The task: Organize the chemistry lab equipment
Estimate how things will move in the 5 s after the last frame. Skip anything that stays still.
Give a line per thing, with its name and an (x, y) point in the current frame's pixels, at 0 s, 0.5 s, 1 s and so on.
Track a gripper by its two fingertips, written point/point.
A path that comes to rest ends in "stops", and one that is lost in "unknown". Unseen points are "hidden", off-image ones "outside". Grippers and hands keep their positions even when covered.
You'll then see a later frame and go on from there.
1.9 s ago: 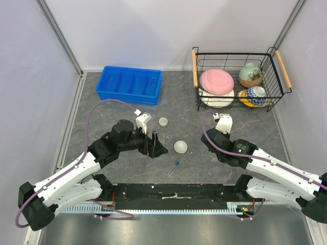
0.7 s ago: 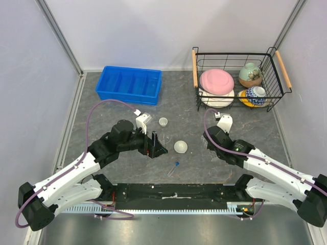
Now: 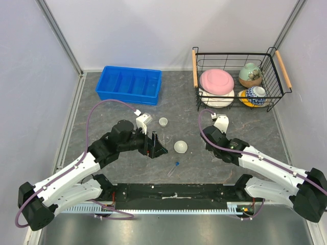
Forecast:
blue-capped test tube: (174, 169) (174, 169) (174, 169) hidden hidden hidden hidden hidden (184, 159) stops
robot's left gripper: (157, 144)/(167, 150) (156, 144)/(167, 150) (157, 146)/(169, 151) (164, 160)/(176, 169) (160, 166)/(171, 173) (165, 168)/(175, 174) (174, 173)/(175, 174) (171, 176)/(172, 177) (182, 162)/(182, 162) (186, 160)/(186, 161) (183, 161)/(183, 162)
robot's right gripper: (211, 141)/(211, 141) (209, 141)/(210, 141) (205, 141)/(214, 142) (211, 137)/(221, 138) (209, 139)/(218, 139) (209, 139)/(218, 139) (208, 140)/(217, 140) (207, 141)/(215, 140) (196, 144)/(203, 141) (192, 153)/(196, 149) (189, 153)/(192, 149)

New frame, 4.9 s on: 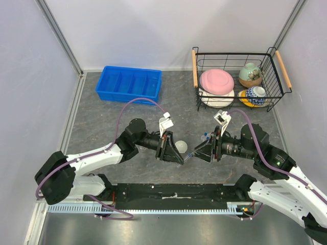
blue-capped test tube: (186, 159) (186, 158) (186, 157) (186, 156) (191, 151) (202, 143) hidden hidden hidden hidden hidden
robot's left gripper: (184, 161)/(183, 162) (183, 160)/(183, 161) (182, 158)/(182, 159) (181, 159)/(181, 160) (183, 156)/(179, 164) (172, 140)/(181, 146) (162, 142)/(173, 147) (158, 145)/(170, 151) stops
robot's right gripper: (190, 153)/(194, 149) (188, 153)/(190, 149) (187, 153)/(188, 151) (186, 153)/(187, 152) (186, 151)/(187, 151) (204, 140)/(206, 140) (218, 144)/(219, 144) (217, 145)/(218, 145) (212, 140)/(214, 141) stops

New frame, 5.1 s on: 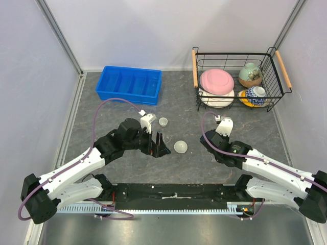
robot's right gripper: (213, 142)/(214, 143) (212, 145)/(213, 146) (210, 146)/(215, 146) (216, 139)/(222, 141) (224, 138)/(229, 140) (224, 141)/(228, 143) (220, 140)/(224, 142) (217, 140)/(221, 142) stops

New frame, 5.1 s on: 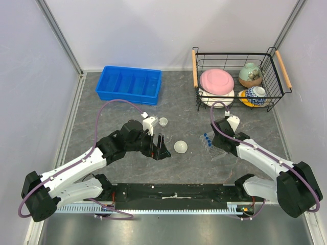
blue-capped test tube: (209, 145) (209, 143) (219, 141) (229, 139) (242, 137) (249, 136) (249, 136) (249, 136) (249, 136) hidden hidden
clear test tube rack: (213, 146) (213, 145) (223, 144) (235, 143) (248, 142) (254, 142) stops
robot's left gripper: (158, 149)/(170, 155) (158, 149)/(170, 155) (158, 150)/(170, 156) (159, 150)/(170, 156) (159, 152)/(171, 159) (160, 154)/(171, 161) (160, 155)/(172, 162) (157, 142)/(171, 147) (148, 112)/(165, 112) (147, 89)/(163, 87) (139, 86)/(153, 83)
robot's right gripper: (215, 142)/(219, 143) (217, 141)/(219, 142) (225, 141)/(227, 143) (239, 141)/(241, 143) (253, 140)/(255, 142) (260, 141)/(262, 142) (267, 132)/(269, 134) (262, 103)/(265, 106) (227, 102)/(231, 103) (180, 116)/(184, 115) (167, 108)/(171, 106)

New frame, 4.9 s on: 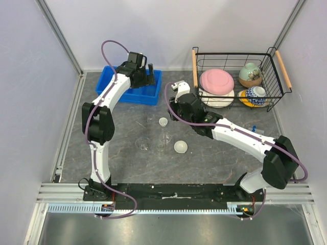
blue divided bin: (129, 85) (129, 85) (130, 87) (132, 91) (138, 98) (145, 105) (151, 112) (155, 118) (158, 122) (161, 124) (162, 124)
small white crucible: (163, 122) (163, 122) (163, 122) (163, 122) (163, 122) (164, 129) (165, 138) (164, 144) (164, 149) stops
white evaporating dish: (180, 147) (180, 147) (180, 147) (180, 147) (180, 147) (180, 147) (180, 147) (180, 148) (180, 152) (182, 153) (182, 154)
clear glass flask: (165, 138) (165, 138) (165, 138) (165, 138) (165, 138) (165, 138) (168, 145) (170, 150) (170, 154) stops
small glass beaker: (160, 147) (160, 147) (160, 147) (160, 147) (160, 147) (160, 147) (159, 149) (159, 150) (157, 153) stops
robot's left gripper: (140, 87)/(154, 84) (141, 91)/(154, 89) (145, 96)/(148, 95) (148, 99)/(148, 99) (155, 107)/(155, 107) (161, 115)/(161, 115) (166, 123)/(166, 123) (171, 130)/(171, 130) (174, 134)/(174, 134) (177, 135)/(177, 135) (176, 135)/(183, 135)
robot's right gripper: (169, 110)/(173, 108) (168, 112)/(171, 111) (171, 118)/(172, 117) (174, 120)/(174, 120) (175, 125)/(176, 125) (178, 134)/(179, 133) (180, 139)/(181, 139) (182, 142)/(182, 142) (180, 146)/(181, 145) stops

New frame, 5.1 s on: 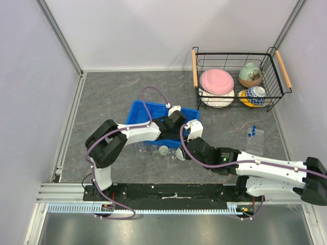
clear glass flask: (171, 155) (171, 155) (171, 155) (171, 155) (170, 155) (168, 152) (168, 135) (180, 116) (180, 115) (182, 117) (181, 118)
robot's left gripper: (175, 135)/(182, 136) (162, 118)/(170, 118) (151, 107)/(160, 107) (136, 128)/(145, 129) (133, 132)/(142, 133) (133, 133)/(142, 134) (133, 133)/(143, 135) stops
robot's right gripper: (181, 146)/(184, 145) (181, 142)/(187, 140) (178, 150)/(183, 147) (176, 150)/(182, 147) (173, 154)/(176, 153) (171, 151)/(171, 151) (173, 131)/(173, 131) (186, 114)/(186, 114) (187, 113)/(187, 113) (188, 117)/(188, 117) (186, 117)/(188, 117)

